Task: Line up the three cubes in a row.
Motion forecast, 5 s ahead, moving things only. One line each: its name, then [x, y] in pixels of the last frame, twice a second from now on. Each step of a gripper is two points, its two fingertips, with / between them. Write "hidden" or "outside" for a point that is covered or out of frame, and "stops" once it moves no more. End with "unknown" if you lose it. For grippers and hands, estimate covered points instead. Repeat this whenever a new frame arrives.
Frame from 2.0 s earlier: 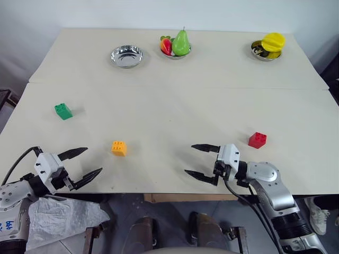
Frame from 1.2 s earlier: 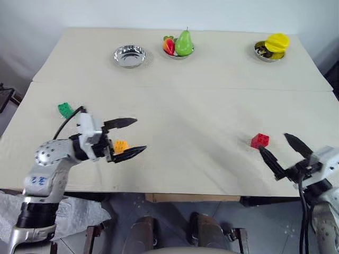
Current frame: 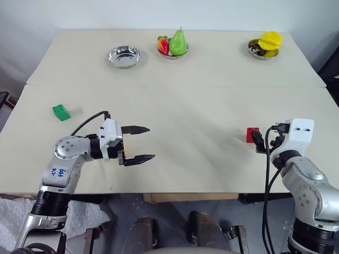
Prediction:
red toy brick: [253, 135] [253, 137] [256, 137] [251, 135] [201, 122] [197, 133] [197, 133] [199, 133] [200, 133] [201, 133] [203, 134]
green toy brick: [61, 113] [58, 114] [60, 113] [59, 113] [54, 115] [54, 115] [52, 116] [58, 114] [58, 113] [61, 111] [82, 105]
left gripper: [150, 130]/[156, 155] [151, 131]/[156, 157] [150, 131]/[155, 157] [149, 130]/[154, 156] [141, 128]/[147, 154] [133, 129]/[142, 155] [31, 132]/[61, 141] [19, 139]/[48, 135] [38, 110]/[64, 104] [47, 110]/[72, 106] [72, 101]/[92, 103]
right gripper: [276, 126]/[253, 130] [289, 125]/[263, 127] [268, 130]/[246, 132] [257, 130]/[245, 133] [199, 115]/[197, 126] [194, 125]/[195, 141] [213, 104]/[209, 131] [220, 125]/[217, 151] [211, 129]/[210, 156] [209, 128]/[207, 156] [215, 131]/[212, 158]

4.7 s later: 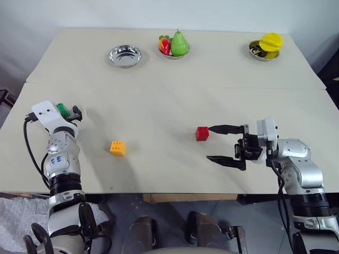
green toy brick: [62, 111] [95, 101] [124, 101] [145, 115] [167, 130] [169, 133] stops
orange toy brick: [118, 148] [119, 148] [120, 148] [119, 148] [119, 148] [117, 149] [117, 149] [117, 149] [118, 148] [125, 139] [134, 131]
left gripper: [50, 110]/[75, 105] [88, 96]/[102, 101] [120, 92]/[127, 104] [145, 103]/[148, 119] [169, 114]/[169, 134] [134, 125]/[139, 143] [71, 157]/[89, 170] [84, 157]/[106, 165] [107, 148]/[128, 151] [120, 137]/[132, 142] [134, 127]/[139, 138]
right gripper: [208, 129]/[206, 156] [220, 132]/[216, 159] [228, 134]/[223, 161] [232, 136]/[225, 162] [235, 137]/[228, 163] [220, 134]/[216, 163] [200, 131]/[201, 163] [201, 137]/[204, 168] [205, 142]/[207, 171] [211, 141]/[211, 169] [221, 140]/[218, 167]

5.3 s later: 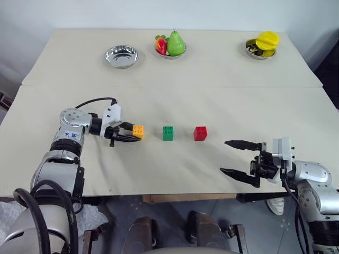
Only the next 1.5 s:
left gripper: [138, 128]/[141, 139] [135, 125]/[138, 139] [112, 127]/[116, 145] [90, 133]/[99, 151]
right gripper: [224, 142]/[220, 169] [222, 140]/[217, 167] [224, 137]/[220, 164] [231, 135]/[228, 162]

